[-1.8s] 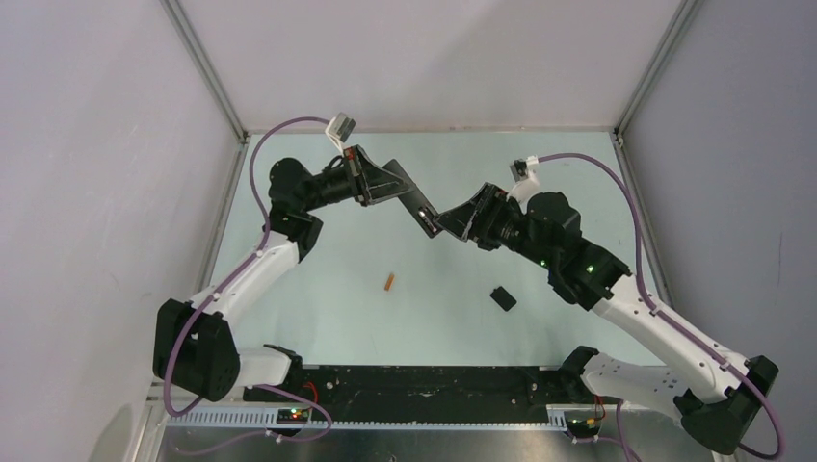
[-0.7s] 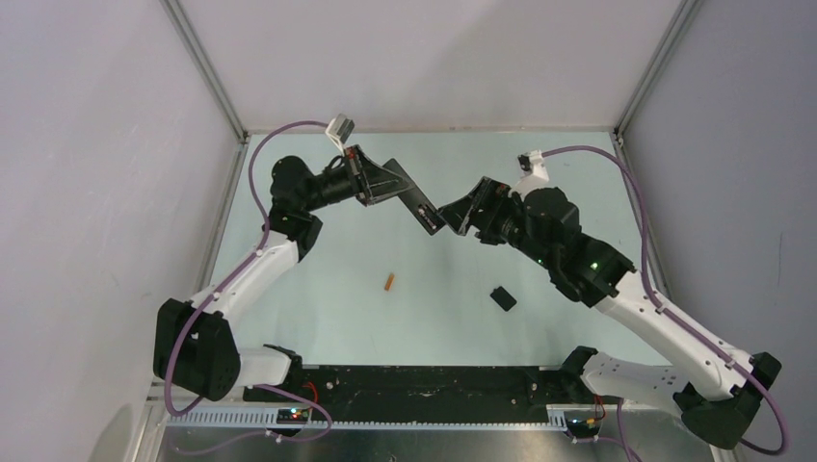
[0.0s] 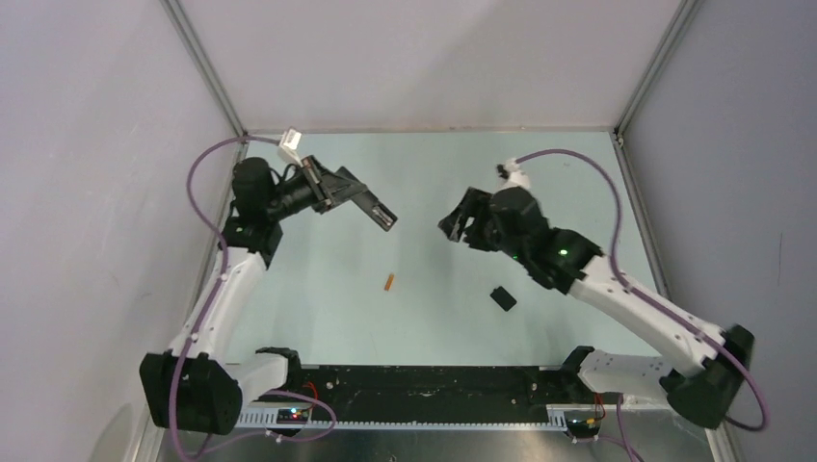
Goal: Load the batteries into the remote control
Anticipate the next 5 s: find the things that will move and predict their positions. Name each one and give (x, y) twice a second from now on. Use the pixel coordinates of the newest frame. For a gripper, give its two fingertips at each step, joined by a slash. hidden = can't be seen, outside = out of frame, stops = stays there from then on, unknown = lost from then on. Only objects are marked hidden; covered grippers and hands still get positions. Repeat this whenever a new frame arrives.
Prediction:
black remote control: (366, 199) (335, 208) (319, 217) (314, 223) (312, 227) (328, 236) (371, 249) (397, 243) (400, 243) stops
orange battery: (389, 281) (389, 281) hidden (389, 281) hidden hidden (428, 278) (418, 272) stops
robot's left gripper: (364, 187)/(366, 186) (331, 197)/(332, 196) (315, 207)/(317, 205) (311, 214)/(313, 212) (308, 219)/(311, 217) (319, 224)/(322, 222) (376, 241)/(378, 240) (404, 229)/(405, 228) (407, 228)/(408, 226) (407, 235)/(408, 233) (407, 238)/(408, 237)
robot's right gripper: (441, 223)/(465, 229) (393, 275)/(414, 275) (382, 286)/(401, 285) (386, 279)/(402, 278) (393, 284)/(397, 284) (412, 284)/(412, 284) (434, 285)/(435, 284) (419, 272)/(419, 272) stops

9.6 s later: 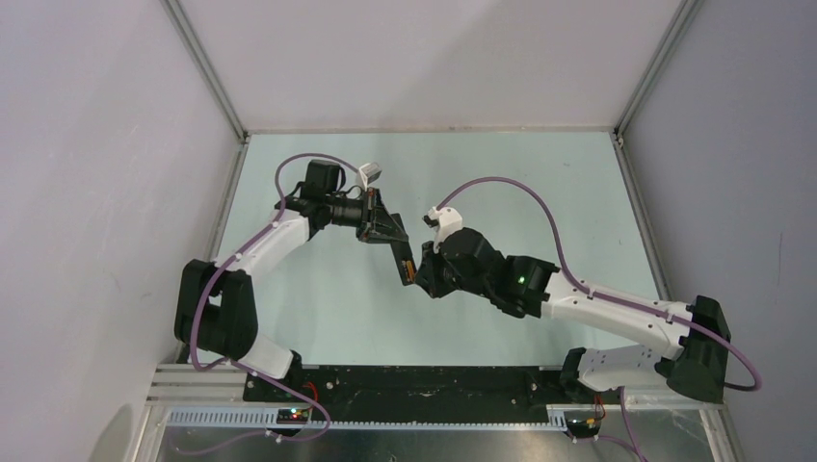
black remote control: (401, 249) (399, 247) (398, 246) (396, 245) (390, 247) (384, 254) (383, 261) (382, 268) (386, 264) (390, 260) (392, 259)
orange battery: (410, 271) (408, 270) (407, 269) (405, 268) (400, 271) (394, 278) (392, 286) (391, 293) (394, 289) stops
robot's left gripper: (407, 240)/(409, 238) (407, 239)/(408, 237) (405, 236)/(407, 235) (405, 236)/(406, 235) (401, 234)/(402, 234) (391, 245)/(392, 247) (390, 256)/(390, 258) (390, 259)/(389, 261) (390, 257)/(390, 259) (397, 249)/(397, 251) (399, 249)/(399, 250)
robot's right gripper: (415, 277)/(416, 276) (416, 275)/(416, 275) (412, 274)/(412, 274) (413, 272)/(413, 272) (424, 260)/(433, 257) (399, 287)/(418, 268) (382, 299)/(394, 283) (383, 295)/(387, 289) (389, 297)/(406, 274) (472, 269)/(505, 266) (491, 295)/(524, 291)

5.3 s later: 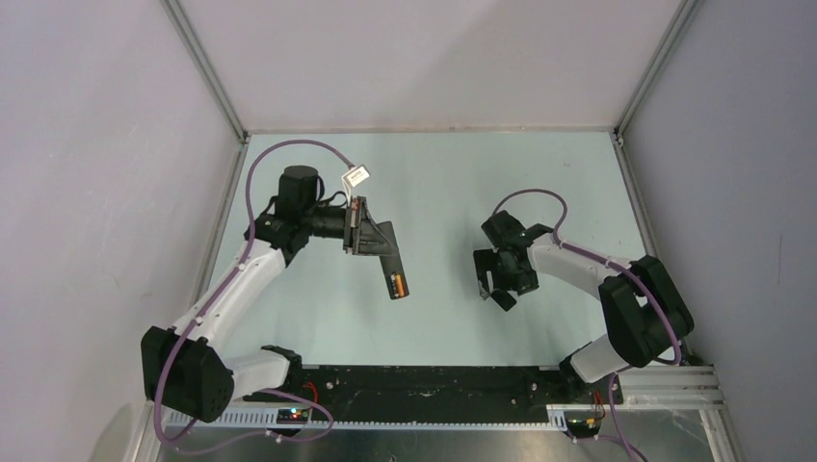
black remote control: (392, 260) (393, 262) (394, 263) (397, 264) (400, 266) (406, 264) (416, 260) stops
orange battery: (398, 286) (399, 287) (400, 288) (402, 289) (405, 291) (412, 288) (421, 281) (424, 281) hidden hidden hidden
black battery cover: (503, 299) (498, 300) (493, 301) (493, 299) (493, 297) (476, 296) (447, 295) (430, 286) stops
robot's left gripper: (399, 250)/(399, 251) (399, 250)/(399, 251) (401, 253)/(401, 253) (405, 256)/(406, 256) (407, 258)/(408, 258) (415, 257)/(416, 256) (422, 252)/(424, 251) stops
robot's right gripper: (485, 296)/(517, 292) (485, 299)/(512, 296) (479, 305)/(505, 302) (482, 310)/(498, 308) (486, 311)/(500, 310) (477, 299)/(490, 296) (445, 308)/(456, 301) (433, 303)/(444, 295) stops

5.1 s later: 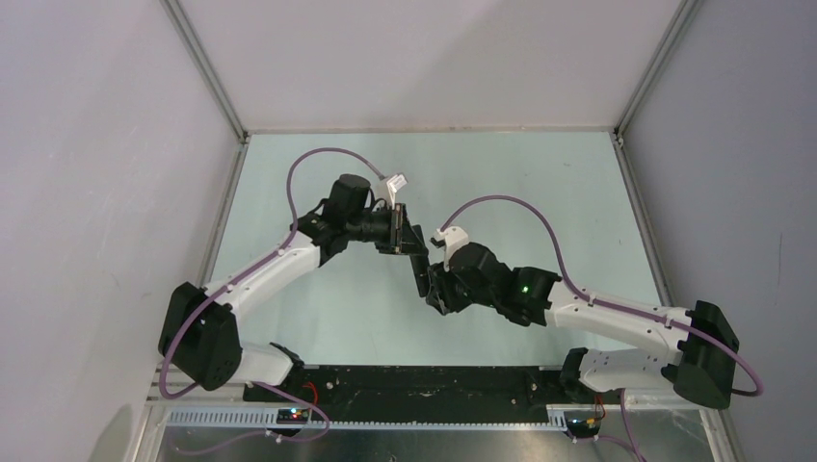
black remote control: (420, 262) (420, 262) (420, 262) (420, 262) (422, 262) (424, 262) (425, 265) (428, 273) (428, 267) (430, 231) (431, 213)
black battery cover: (425, 283) (425, 283) (425, 283) (425, 283) (427, 284) (429, 285) (430, 289) (431, 297) (432, 291) (440, 253) (444, 234)
robot's left gripper: (425, 251)/(428, 251) (425, 252)/(428, 252) (425, 252)/(428, 252) (426, 251)/(428, 251) (427, 249)/(429, 250) (429, 251)/(432, 251) (431, 255)/(433, 255) (433, 265)/(435, 264) (431, 260)/(433, 258) (431, 218)/(432, 216) (431, 202)/(432, 199)
robot's right gripper: (429, 298)/(440, 292) (426, 296)/(438, 289) (425, 297)/(436, 290) (423, 294)/(435, 287) (424, 291)/(436, 286) (427, 292)/(439, 287) (422, 289)/(438, 282) (416, 280)/(447, 270) (421, 265)/(453, 261) (433, 235)/(457, 245) (435, 213)/(452, 229)

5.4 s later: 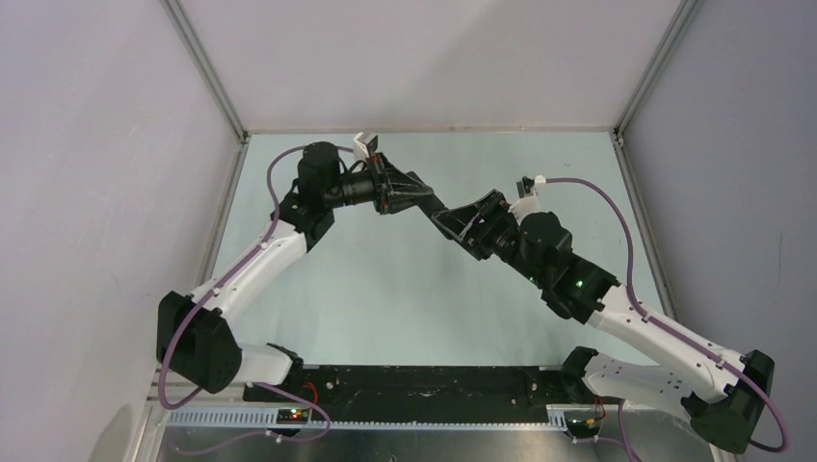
black remote control: (431, 205) (429, 202) (425, 199) (423, 195) (423, 195) (422, 195) (420, 193) (418, 196) (417, 213) (416, 229) (414, 240)
black battery cover: (447, 225) (444, 222) (442, 218) (440, 214) (440, 214) (440, 214) (438, 212) (436, 215) (433, 236) (427, 253) (423, 264)
robot's left gripper: (432, 194)/(433, 190) (428, 191)/(428, 188) (423, 185)/(423, 181) (423, 183)/(423, 180) (423, 185)/(423, 182) (422, 184)/(423, 181) (422, 182)/(422, 179) (419, 182)/(419, 179) (417, 197)/(417, 194) (417, 219)/(418, 218) (417, 228)/(418, 227)
robot's right gripper: (434, 215)/(446, 227) (434, 214)/(441, 226) (424, 203)/(429, 213) (422, 201)/(423, 206) (421, 203)/(421, 206) (416, 196)/(417, 199) (414, 193)/(414, 196) (414, 189)/(417, 200) (435, 195)/(443, 206) (424, 243)/(435, 239) (411, 266)/(413, 264)

